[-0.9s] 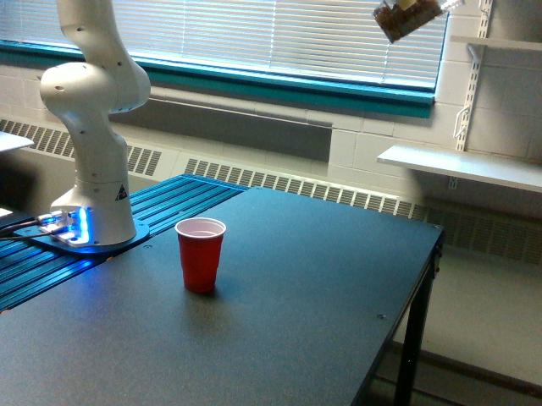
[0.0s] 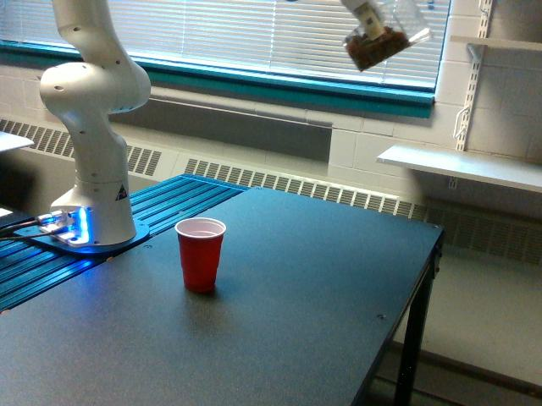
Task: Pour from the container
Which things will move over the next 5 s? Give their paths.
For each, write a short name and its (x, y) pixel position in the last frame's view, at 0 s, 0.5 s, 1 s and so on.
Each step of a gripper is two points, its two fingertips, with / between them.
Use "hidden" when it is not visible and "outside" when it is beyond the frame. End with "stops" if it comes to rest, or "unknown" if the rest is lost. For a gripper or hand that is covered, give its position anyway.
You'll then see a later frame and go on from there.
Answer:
clear plastic container: (388, 32) (343, 53) (298, 69) (260, 89) (233, 106) (211, 119) (198, 128) (189, 131) (183, 134) (182, 142) (180, 149)
gripper: (382, 45)/(383, 45) (338, 68)/(339, 69) (295, 83)/(297, 83) (255, 102)/(258, 103) (225, 120)/(228, 121) (205, 129)/(208, 130) (193, 136)/(197, 136) (184, 137)/(187, 138) (177, 138)/(180, 138) (176, 144)/(179, 145) (175, 153)/(178, 153)

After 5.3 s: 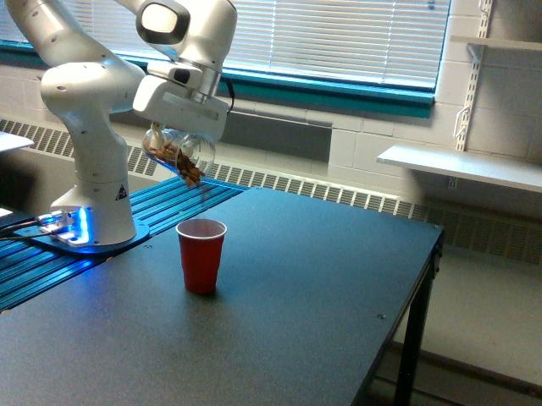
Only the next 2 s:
clear plastic container: (179, 151) (178, 153) (177, 156) (176, 160) (175, 164)
gripper: (173, 155)/(176, 156) (170, 158)/(173, 159) (170, 159)/(173, 160) (169, 162)/(172, 163) (168, 166)/(171, 167)

